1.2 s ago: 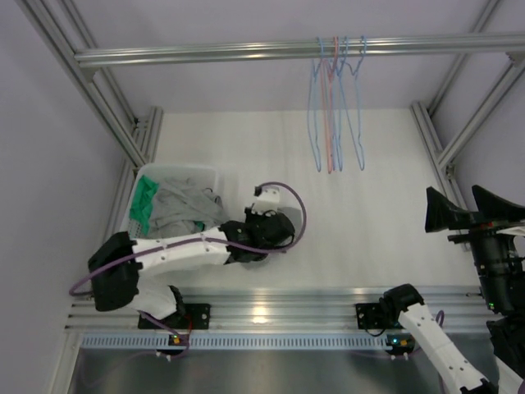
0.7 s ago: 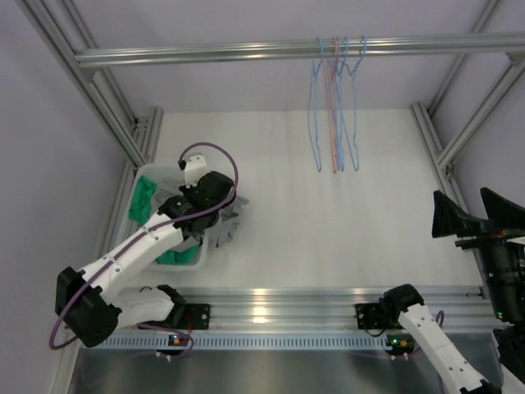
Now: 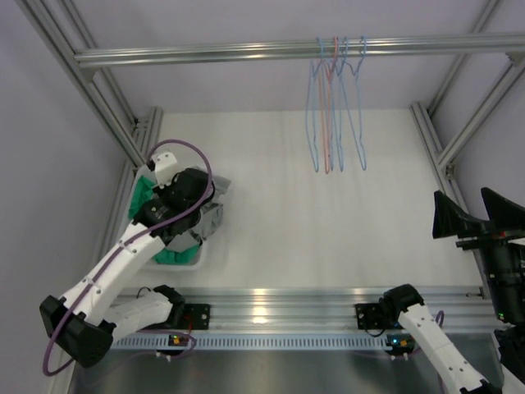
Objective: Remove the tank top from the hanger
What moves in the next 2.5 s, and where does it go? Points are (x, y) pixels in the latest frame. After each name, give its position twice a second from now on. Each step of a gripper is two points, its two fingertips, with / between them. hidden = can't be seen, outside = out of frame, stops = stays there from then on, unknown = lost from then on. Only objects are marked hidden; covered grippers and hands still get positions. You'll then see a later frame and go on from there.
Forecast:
grey tank top: (199, 211) (189, 218) (187, 220) (185, 222) (186, 220) (186, 216)
robot's left gripper: (175, 193)/(176, 193) (161, 194)/(162, 194) (162, 216)/(163, 215) (154, 228)/(156, 226) (142, 237)/(164, 215) (132, 214)/(155, 190)
robot's right gripper: (441, 190)/(485, 187) (439, 191)/(484, 186) (440, 193)/(484, 186) (437, 198)/(481, 188) (434, 201)/(477, 189) (425, 194)/(468, 182)

